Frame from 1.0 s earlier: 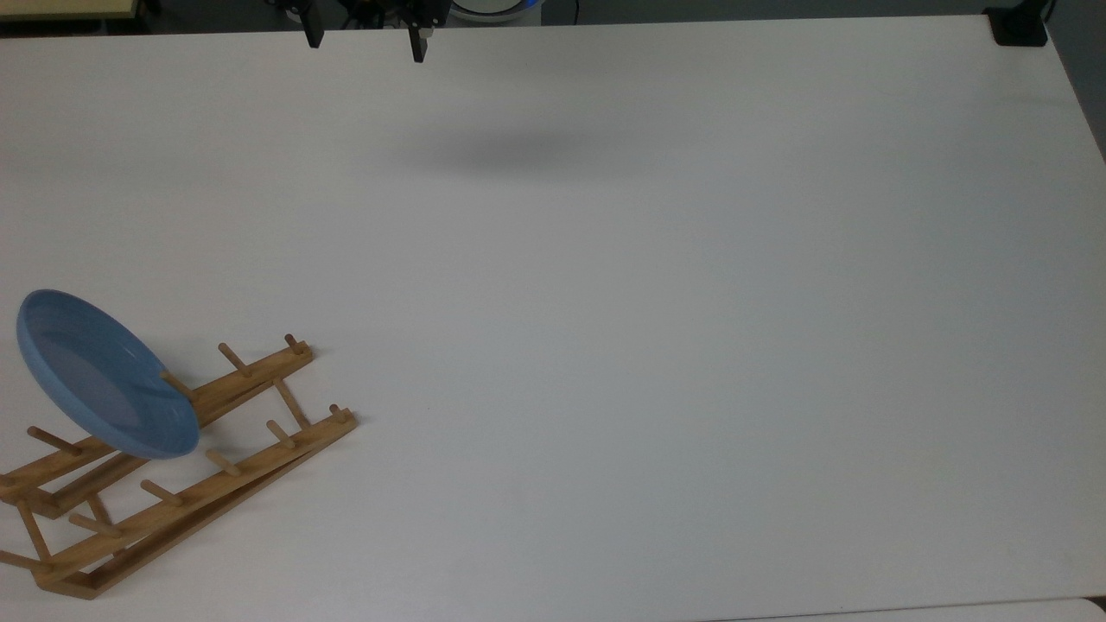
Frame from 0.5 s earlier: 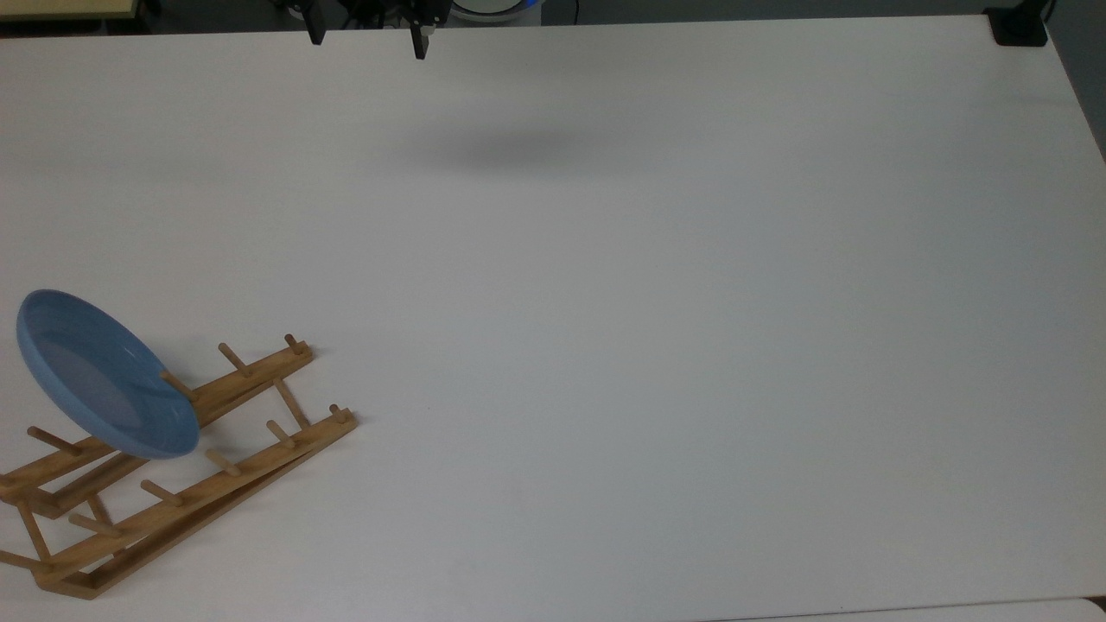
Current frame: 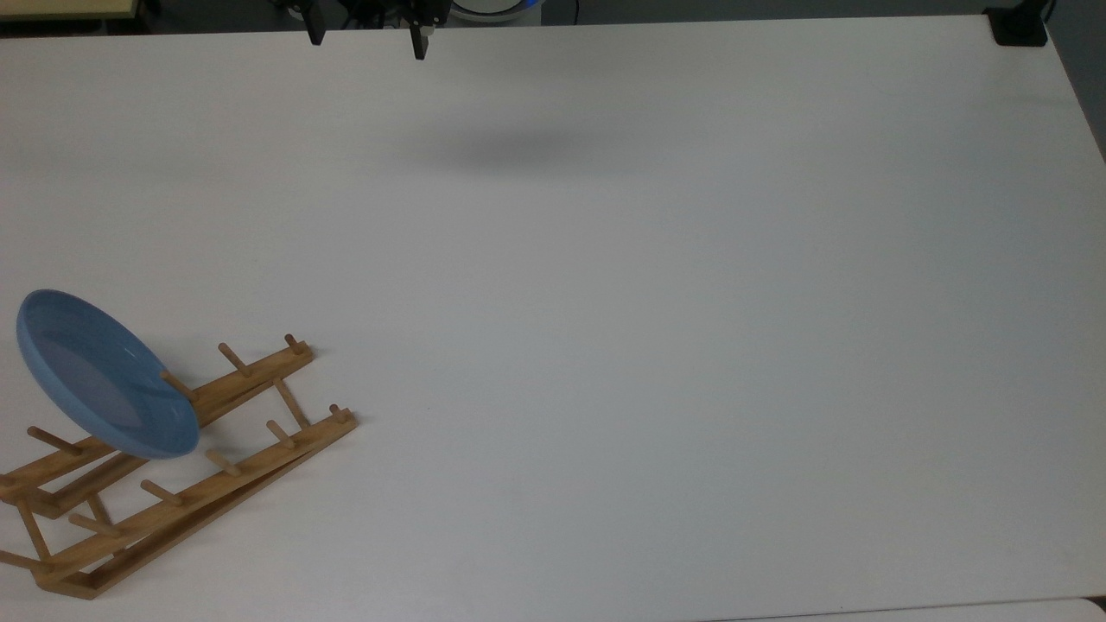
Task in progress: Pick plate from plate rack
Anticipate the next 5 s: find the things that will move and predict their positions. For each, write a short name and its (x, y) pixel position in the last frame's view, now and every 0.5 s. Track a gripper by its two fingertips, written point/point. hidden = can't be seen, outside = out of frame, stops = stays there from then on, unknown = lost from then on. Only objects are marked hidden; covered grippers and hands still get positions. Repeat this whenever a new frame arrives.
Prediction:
blue plate: (107, 373) (107, 373) (107, 373) (107, 373) (107, 373) (107, 373) (107, 373) (107, 373) (104, 375) (87, 377) (148, 377)
gripper: (323, 39)/(416, 53) (254, 47)/(351, 67) (188, 59)/(289, 82) (115, 138)/(208, 167) (68, 216)/(151, 244) (15, 272)/(81, 299) (20, 291)/(67, 311) (13, 292)/(58, 311) (11, 300)/(37, 311) (0, 299)/(7, 302) outside

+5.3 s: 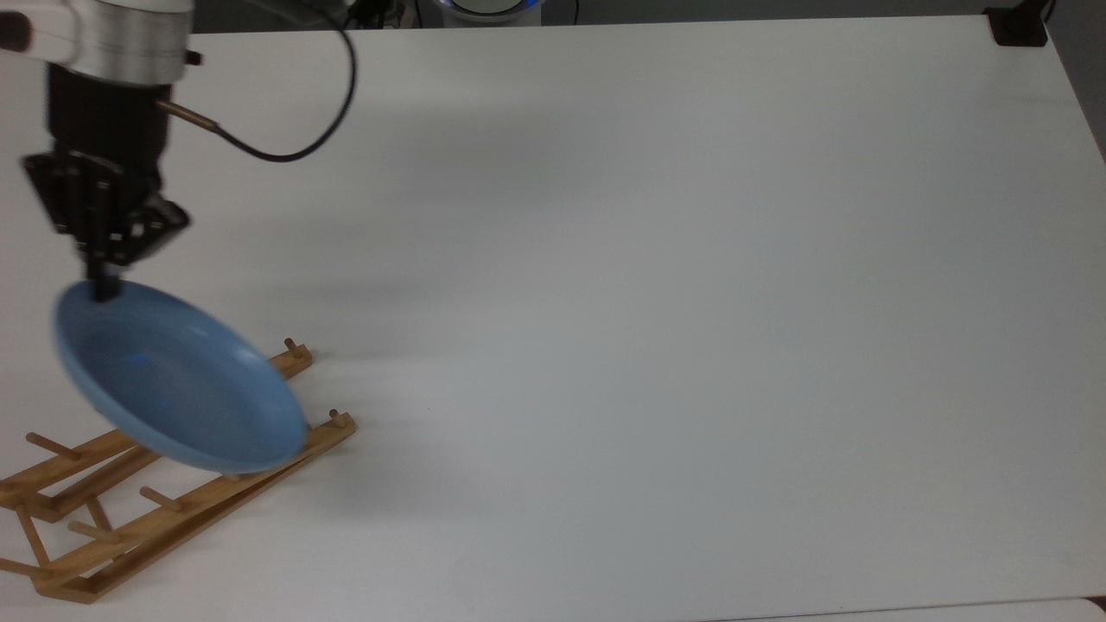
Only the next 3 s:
blue plate: (181, 377) (421, 291) (487, 234) (510, 221) stops
gripper: (84, 290)/(88, 293) (330, 252)/(334, 253) (410, 227)/(413, 226) (438, 238)/(442, 237) (403, 232)/(457, 219) (384, 103)/(475, 112) (388, 56)/(482, 67)

